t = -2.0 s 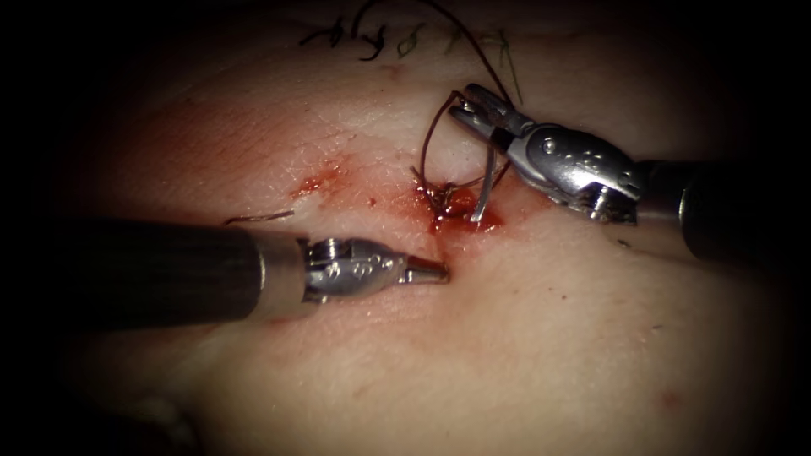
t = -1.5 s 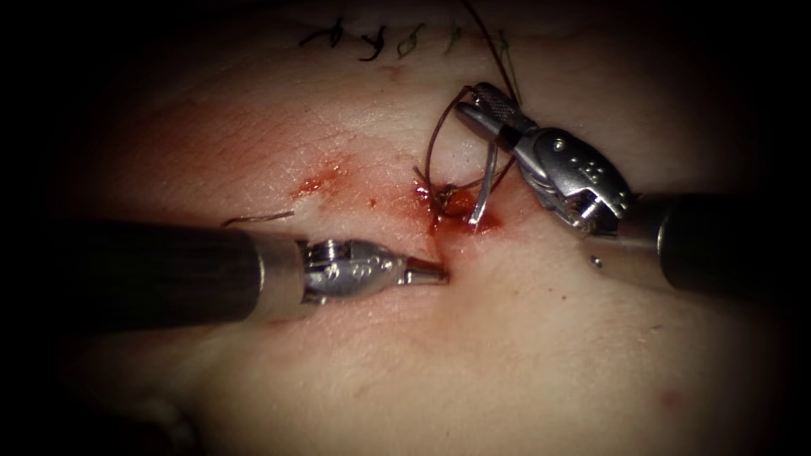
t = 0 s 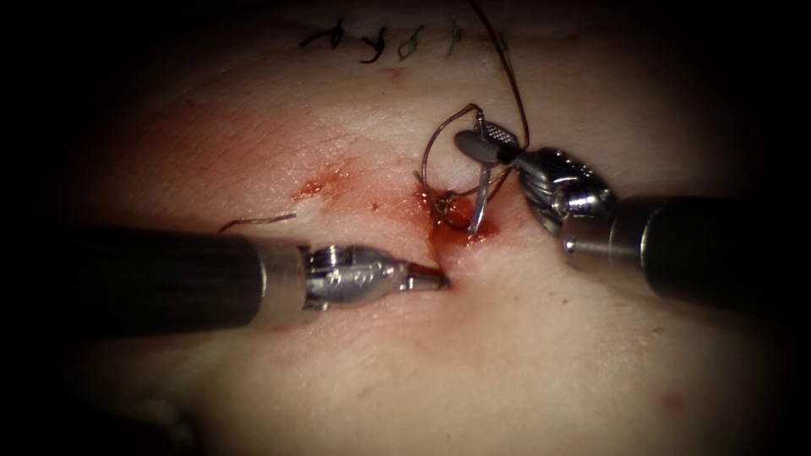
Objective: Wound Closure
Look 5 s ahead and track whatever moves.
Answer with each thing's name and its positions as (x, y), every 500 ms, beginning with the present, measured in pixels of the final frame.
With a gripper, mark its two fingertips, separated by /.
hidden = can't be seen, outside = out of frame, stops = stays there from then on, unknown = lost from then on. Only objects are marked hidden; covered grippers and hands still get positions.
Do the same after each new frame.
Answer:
curved metal suture needle: (473, 205) (459, 224) (448, 243) (439, 262) (444, 257) (449, 251) (453, 242) (447, 252) (425, 289) (413, 315) (408, 334)
long brown suture thread: (476, 117) (457, 115) (447, 123) (429, 128) (439, 116) (449, 104) (455, 98) (465, 102) (480, 117) (487, 127) (489, 135)
left gripper: (445, 275)/(444, 285) (451, 269)/(450, 279) (449, 270)/(447, 280) (445, 266)/(445, 286) (447, 252)/(447, 294) (448, 237)/(449, 302) (465, 240)/(465, 284) (465, 263)/(465, 289) (435, 310)/(435, 337) (419, 341)/(419, 368) (413, 361)/(412, 389)
right gripper: (456, 138)/(483, 124) (447, 165)/(462, 158) (442, 190)/(451, 186) (439, 222)/(449, 213) (454, 239)/(467, 218) (469, 255)/(484, 223) (495, 261)/(510, 228) (512, 265)/(527, 232) (511, 267)/(527, 234) (509, 280)/(524, 245) (505, 298)/(518, 260)

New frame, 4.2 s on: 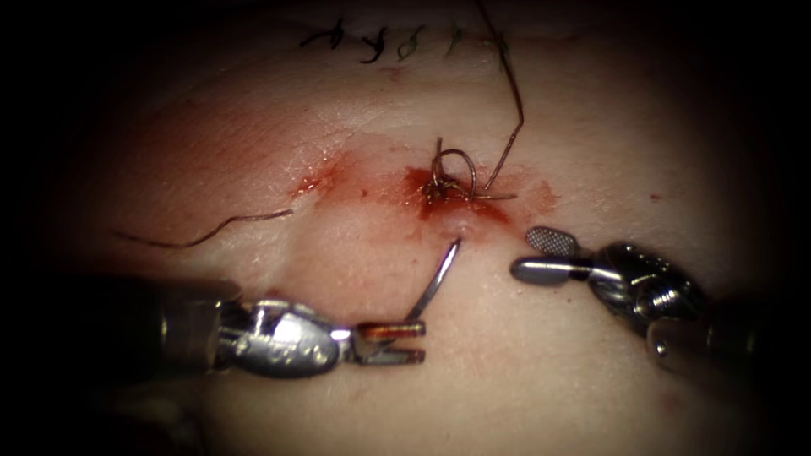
curved metal suture needle: (416, 304) (411, 323) (421, 320) (430, 277) (410, 294) (398, 314) (394, 317) (402, 311) (414, 303) (401, 324) (387, 346)
long brown suture thread: (487, 123) (488, 131) (490, 137) (490, 138) (489, 138) (488, 138) (488, 138) (484, 136) (478, 133) (484, 145) (489, 156)
left gripper: (423, 329)/(423, 356) (417, 349)/(416, 376) (427, 346)/(426, 373) (439, 299)/(438, 325) (418, 316)/(417, 342) (406, 336)/(404, 362) (401, 339)/(400, 365) (409, 334)/(408, 359) (424, 326)/(423, 350) (409, 348)/(408, 373) (394, 370)/(393, 397)
right gripper: (511, 269)/(527, 236) (507, 287)/(522, 251) (511, 304)/(524, 266) (549, 268)/(564, 225) (513, 215)/(529, 172) (460, 202)/(475, 157) (447, 193)/(456, 168) (437, 166)/(442, 156) (421, 136)/(427, 122) (461, 163)/(472, 133) (502, 190)/(518, 144)

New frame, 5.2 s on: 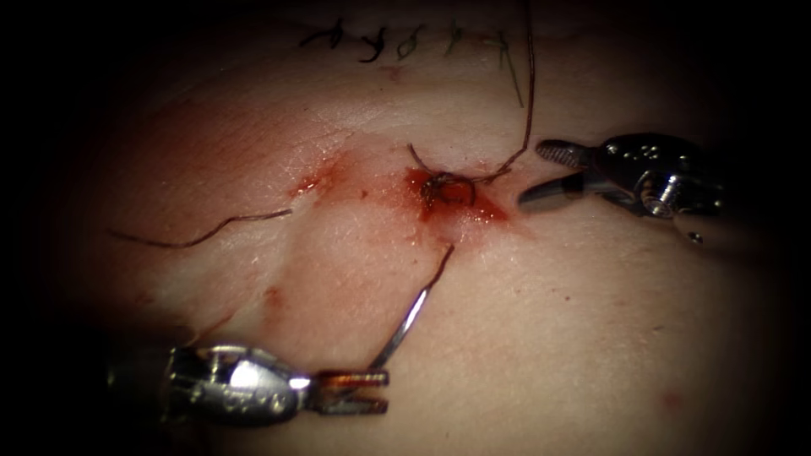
curved metal suture needle: (381, 355) (336, 366) (313, 324) (281, 220) (252, 132) (271, 147) (291, 149) (302, 85) (358, 49) (395, 91) (391, 102)
long brown suture thread: (492, 161) (540, 161) (482, 163) (485, 149) (471, 145) (464, 167) (456, 176) (450, 164) (462, 159) (484, 170) (486, 174)
left gripper: (388, 379)/(387, 407) (340, 399)/(337, 433) (312, 361)/(312, 402) (271, 253)/(279, 303) (246, 157)/(256, 211) (271, 168)/(279, 220) (294, 167)/(296, 218) (303, 98)/(301, 145) (364, 60)/(362, 97) (413, 103)/(409, 136) (405, 115)/(402, 146)
right gripper: (518, 201)/(536, 148) (559, 236)/(578, 186) (566, 280)/(585, 227) (549, 327)/(570, 269) (542, 336)/(564, 278) (512, 260)/(536, 200) (428, 177)/(452, 118) (340, 170)/(363, 111) (328, 225)/(349, 160) (339, 262)/(357, 192) (347, 261)/(364, 192)

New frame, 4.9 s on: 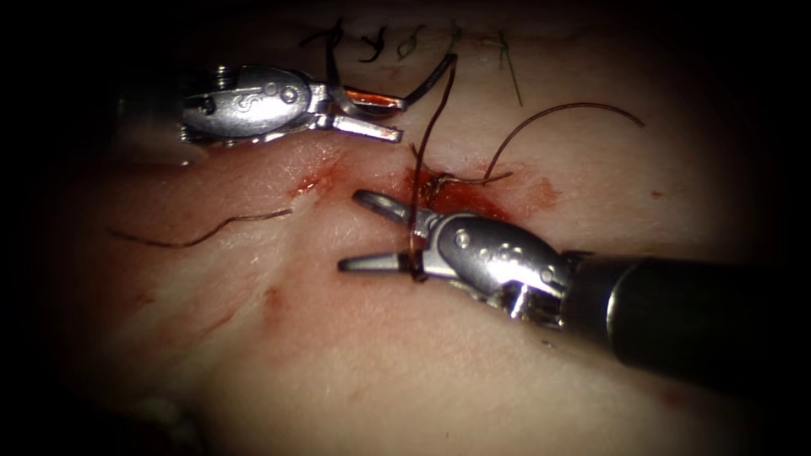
curved metal suture needle: (390, 91) (392, 146) (389, 224) (356, 303) (346, 264) (371, 209) (399, 176) (388, 172) (375, 198) (397, 239) (408, 248)
long brown suture thread: (484, 170) (495, 189) (514, 206) (513, 203) (505, 203) (502, 199) (492, 199) (480, 202) (480, 201) (483, 206) (499, 203)
left gripper: (405, 104)/(402, 136) (405, 158)/(401, 188) (403, 241)/(397, 271) (367, 320)/(361, 352) (360, 286)/(353, 323) (388, 230)/(379, 270) (412, 193)/(404, 228) (398, 188)/(392, 219) (383, 214)/(378, 244) (409, 259)/(400, 288) (419, 270)/(411, 301)
right gripper: (338, 265)/(355, 195) (383, 246)/(400, 178) (413, 222)/(435, 157) (400, 196)/(428, 139) (401, 212)/(430, 158) (401, 232)/(429, 180) (394, 248)/(420, 193) (390, 251)/(416, 197) (397, 225)/(421, 183) (391, 217)/(427, 166) (434, 185)/(492, 146)

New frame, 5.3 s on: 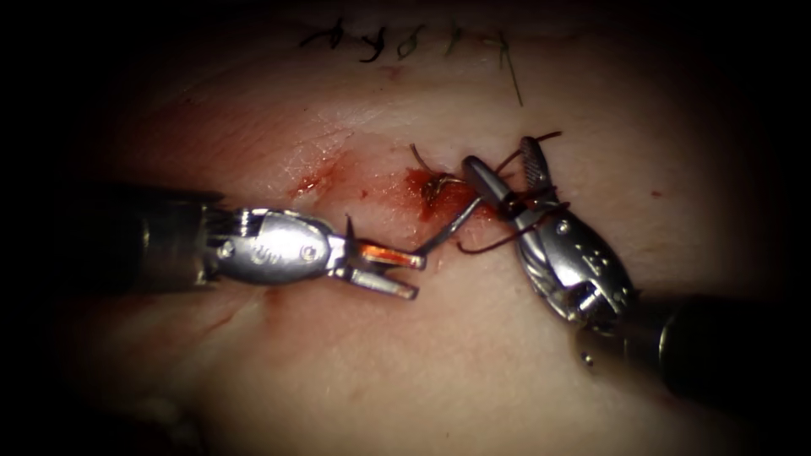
curved metal suture needle: (413, 241) (427, 246) (423, 239) (419, 232) (418, 238) (406, 213) (393, 156) (409, 90) (443, 21) hidden hidden
long brown suture thread: (511, 199) (521, 200) (514, 190) (508, 180) (508, 187) (510, 194) (494, 195) (480, 178) (478, 151) stops
left gripper: (424, 262)/(416, 293) (437, 266)/(428, 298) (434, 258)/(426, 290) (431, 251)/(423, 282) (429, 258)/(421, 289) (417, 231)/(411, 262) (405, 170)/(400, 199) (424, 100)/(420, 123) (461, 29)/(458, 46) outside outside
right gripper: (466, 160)/(528, 138) (482, 161)/(537, 143) (471, 146)/(527, 130) (461, 132)/(516, 117) (471, 142)/(491, 133) (474, 151)/(490, 143) (465, 173)/(480, 165) (451, 202)/(466, 194) (439, 231)/(457, 221) (427, 255)/(445, 244) (415, 277)/(432, 265)

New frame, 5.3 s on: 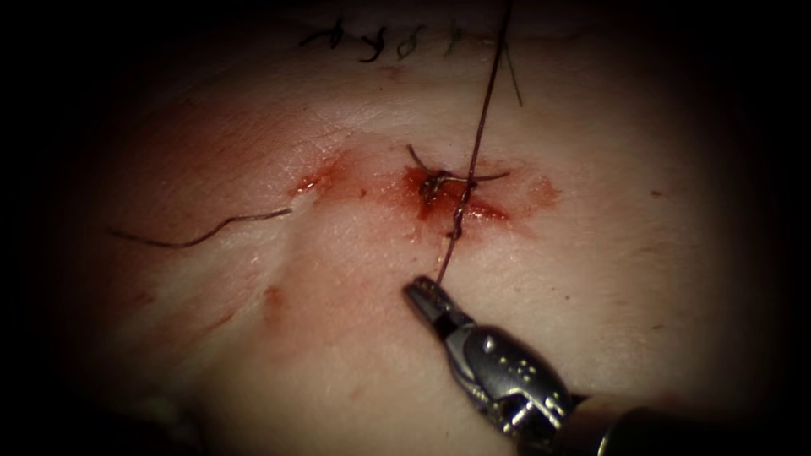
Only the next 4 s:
curved metal suture needle: hidden hidden hidden hidden (381, 32) (322, 130) (329, 213) (359, 275) (340, 244)
long brown suture thread: (474, 158) (476, 170) (477, 180) (474, 191) (470, 194) (461, 206) (460, 218) stops
left gripper: outside outside outside outside (393, 36)/(390, 62) (347, 147)/(340, 189) (352, 227)/(347, 271) (362, 298)/(359, 336) (351, 258)/(346, 290)
right gripper: (408, 290)/(424, 277) (399, 311)/(417, 299) (398, 330)/(419, 315) (416, 360)/(453, 323) (458, 353)/(503, 299) (509, 251)/(545, 191) (405, 187)/(431, 136) (392, 157)/(417, 106) (397, 166)/(405, 105)

